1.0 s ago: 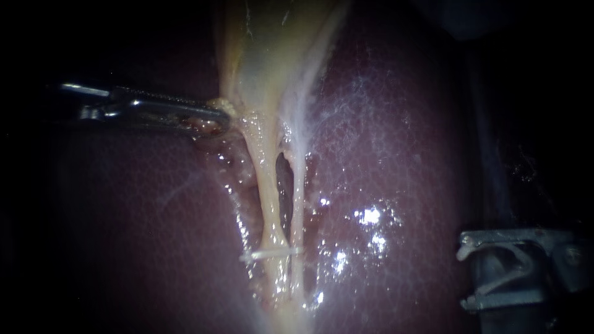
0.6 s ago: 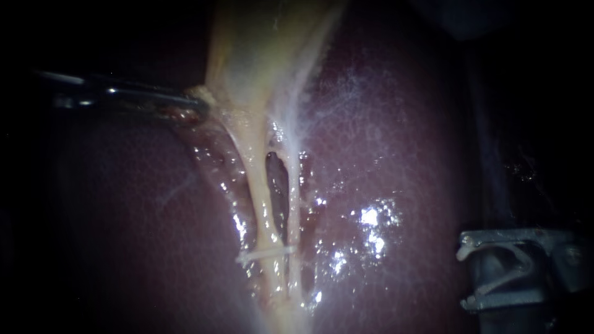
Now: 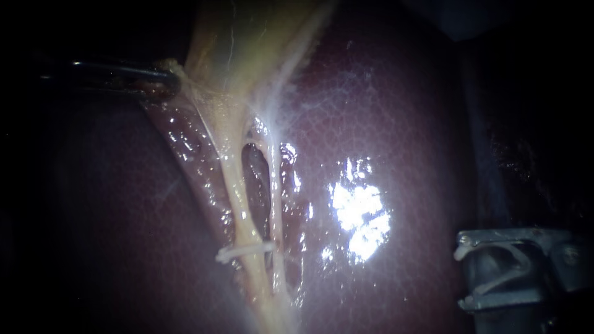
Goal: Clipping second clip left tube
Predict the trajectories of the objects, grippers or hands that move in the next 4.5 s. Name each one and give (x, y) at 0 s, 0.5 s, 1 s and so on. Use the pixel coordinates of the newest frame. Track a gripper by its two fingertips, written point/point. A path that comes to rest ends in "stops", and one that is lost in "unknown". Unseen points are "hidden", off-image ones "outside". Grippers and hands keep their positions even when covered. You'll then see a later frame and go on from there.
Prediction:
white surgical clip: (493, 271) (467, 255) (401, 236) (349, 222) (312, 223) (293, 227) (273, 226) (250, 230) (229, 237) (229, 232)
right gripper: (459, 238)/(459, 306) (432, 221)/(432, 292) (364, 207)/(363, 277) (317, 198)/(311, 258) (284, 202)/(275, 254) (269, 207)/(258, 255) (250, 211)/(237, 253) (225, 220)/(214, 253) (198, 228)/(198, 263) (190, 232)/(193, 248)

